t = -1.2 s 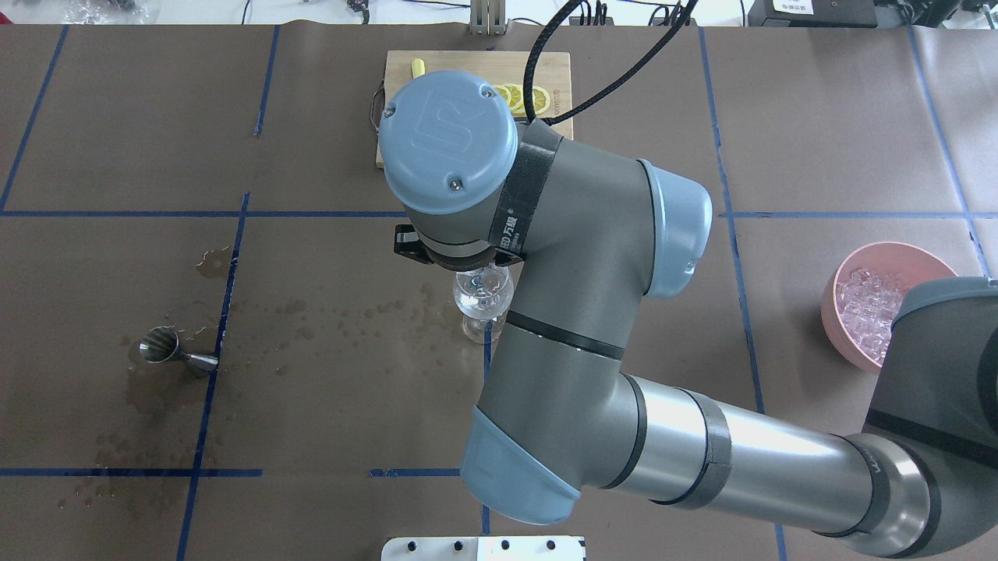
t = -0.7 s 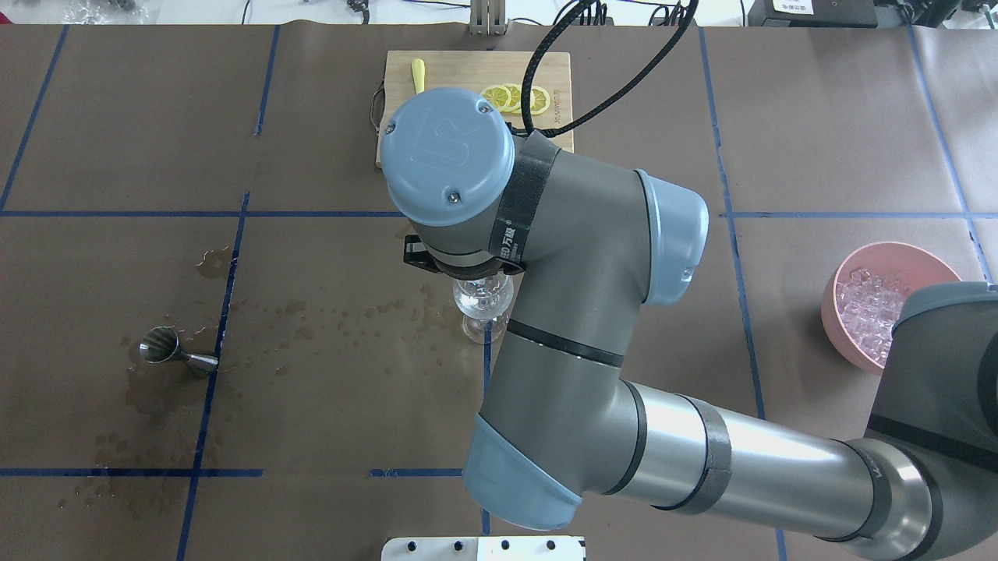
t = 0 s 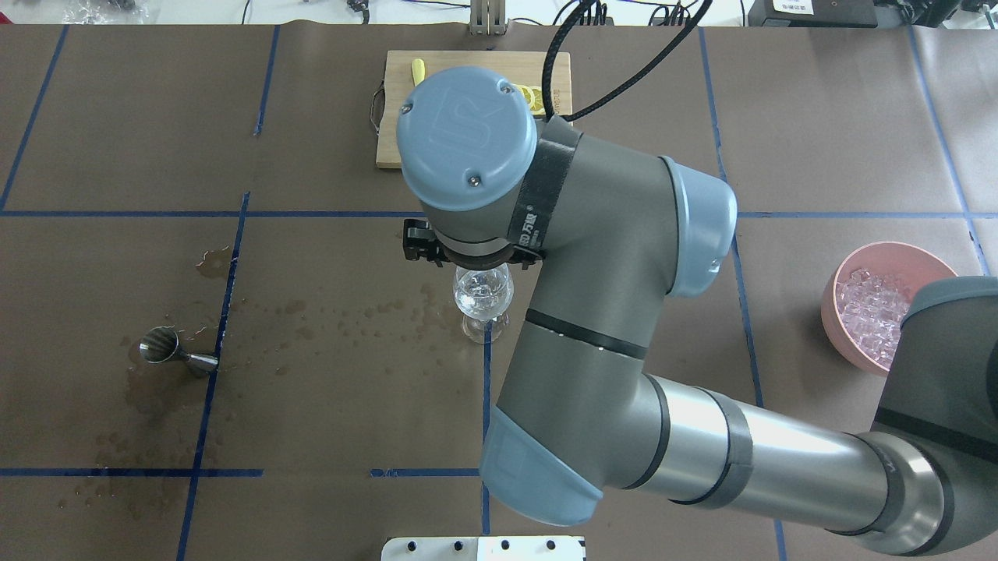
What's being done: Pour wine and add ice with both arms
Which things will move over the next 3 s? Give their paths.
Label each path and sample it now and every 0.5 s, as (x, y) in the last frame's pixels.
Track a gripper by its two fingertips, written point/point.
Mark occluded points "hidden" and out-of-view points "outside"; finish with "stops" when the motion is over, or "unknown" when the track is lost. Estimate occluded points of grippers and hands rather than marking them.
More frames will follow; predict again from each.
robot's right gripper: (444, 260)/(521, 261) (573, 200)/(650, 193) (785, 151)/(855, 127) outside outside outside outside

